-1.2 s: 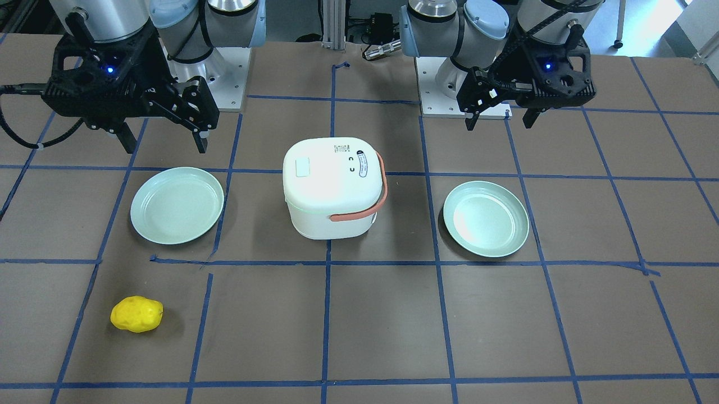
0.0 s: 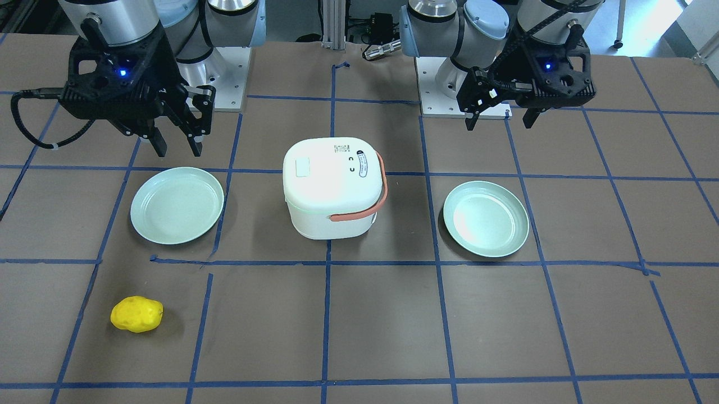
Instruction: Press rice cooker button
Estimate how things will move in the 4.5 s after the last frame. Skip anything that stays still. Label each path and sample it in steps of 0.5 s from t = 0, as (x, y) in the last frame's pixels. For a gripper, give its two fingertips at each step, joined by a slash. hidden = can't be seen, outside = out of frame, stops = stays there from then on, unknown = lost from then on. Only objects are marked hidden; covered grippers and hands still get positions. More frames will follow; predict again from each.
robot's right gripper: (202, 151)/(160, 151) (234, 149)/(234, 149) (277, 158)/(277, 158) (296, 170)/(296, 170) (298, 170)/(298, 170) (301, 169)/(295, 169) (287, 158)/(243, 160) (223, 162)/(158, 161) (189, 168)/(123, 168) (189, 164)/(122, 168)

